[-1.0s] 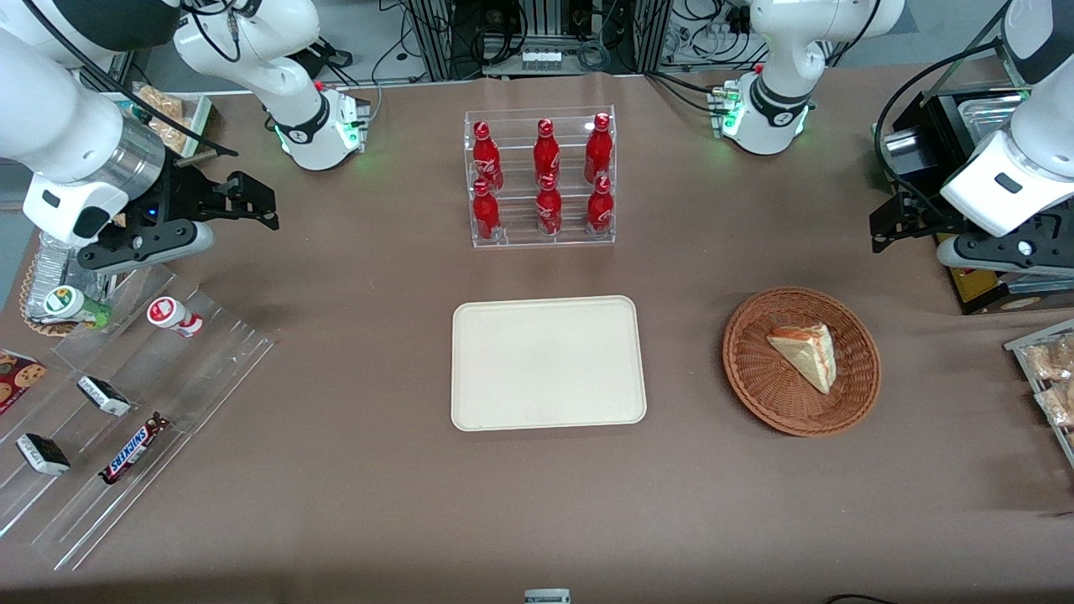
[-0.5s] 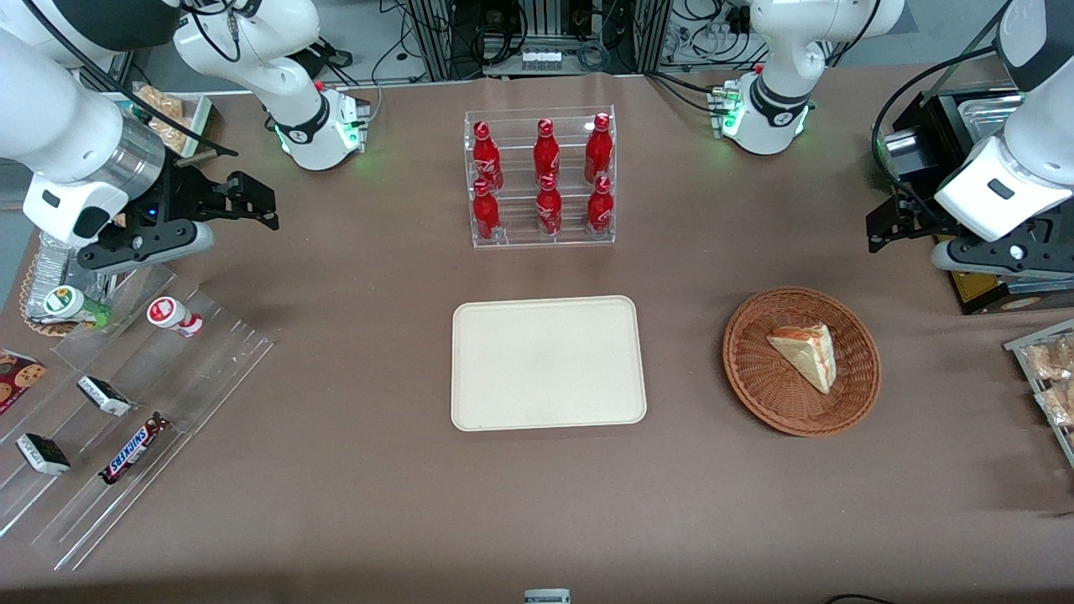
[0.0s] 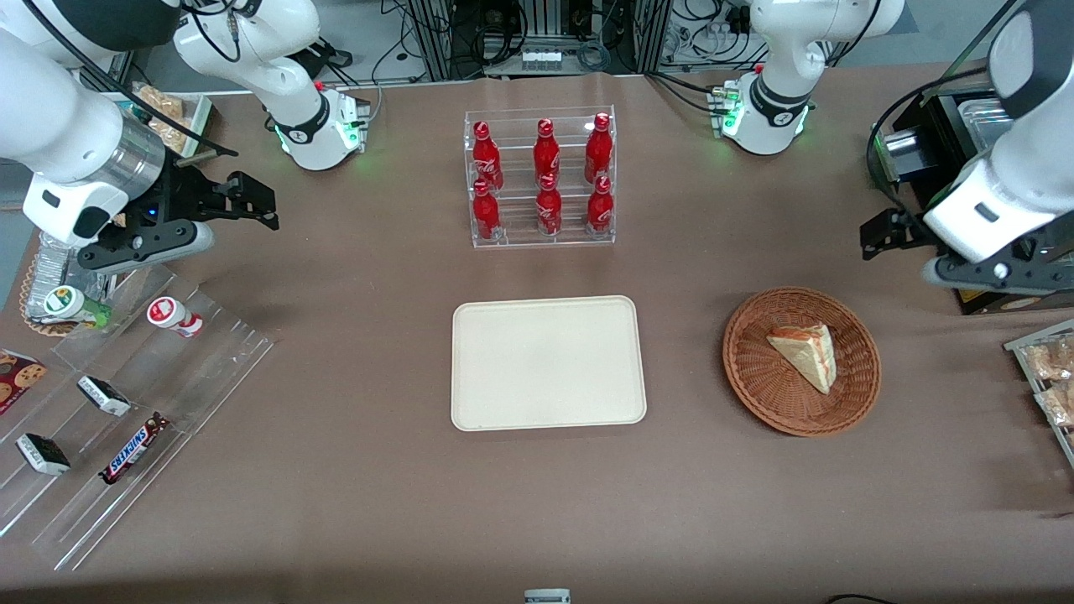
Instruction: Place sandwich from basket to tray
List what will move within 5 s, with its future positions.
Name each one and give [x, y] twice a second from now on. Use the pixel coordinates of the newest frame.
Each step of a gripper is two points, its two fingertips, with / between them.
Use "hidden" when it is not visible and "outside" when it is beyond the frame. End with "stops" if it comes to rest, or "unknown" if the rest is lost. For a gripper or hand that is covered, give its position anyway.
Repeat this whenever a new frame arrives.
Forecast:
triangular sandwich: [807, 354] [807, 354] [807, 354] [808, 354] [796, 358] [691, 373] [623, 376] [582, 369] [547, 364] stops
gripper: [869, 253]/[937, 259] [824, 308]/[881, 310] [803, 335]/[849, 323] [805, 362]/[825, 330] [813, 352]/[820, 343] [707, 359]/[714, 355] [580, 364]/[587, 362] [551, 352]/[558, 351] [535, 355]/[572, 347] [622, 333]/[679, 326] [799, 305]/[863, 306]

